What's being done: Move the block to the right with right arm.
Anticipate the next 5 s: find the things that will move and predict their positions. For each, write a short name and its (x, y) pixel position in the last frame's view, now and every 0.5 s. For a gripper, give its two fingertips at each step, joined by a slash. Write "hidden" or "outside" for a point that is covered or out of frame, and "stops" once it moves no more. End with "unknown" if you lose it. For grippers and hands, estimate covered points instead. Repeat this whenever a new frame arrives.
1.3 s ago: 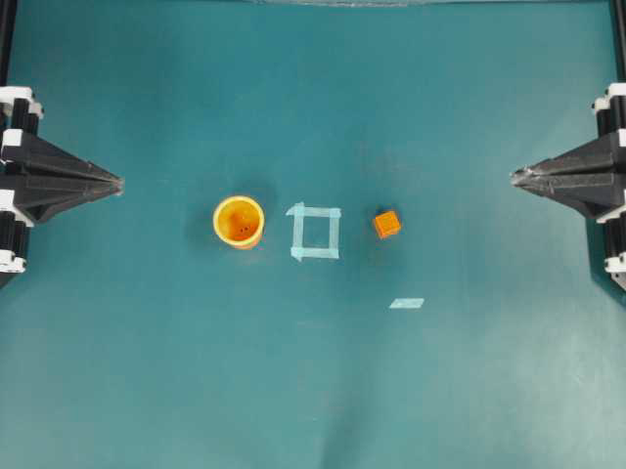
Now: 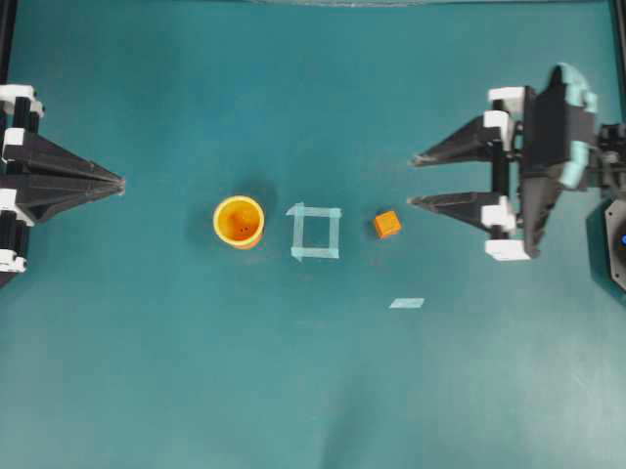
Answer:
orange block: (387, 224) (387, 224) (387, 224) (387, 224) (388, 224) (393, 219) (405, 208) (422, 200) (476, 199) (540, 198) (580, 200)
robot's right gripper: (416, 217)/(416, 148) (382, 230)/(385, 167) (377, 244)/(379, 185) (387, 251)/(384, 194) (383, 244)/(381, 202) (386, 240)/(384, 196) (399, 231)/(398, 184) (417, 222)/(417, 173) (469, 224)/(470, 174) (542, 221)/(543, 170) (582, 227)/(583, 177)

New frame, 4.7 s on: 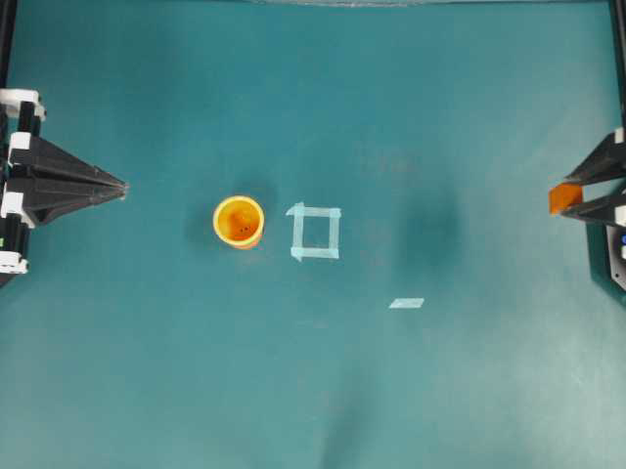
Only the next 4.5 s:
orange block: (565, 198) (589, 202) (613, 205) stops
robot's right gripper: (563, 222)/(564, 171) (595, 228)/(596, 178) (614, 228)/(614, 177) stops

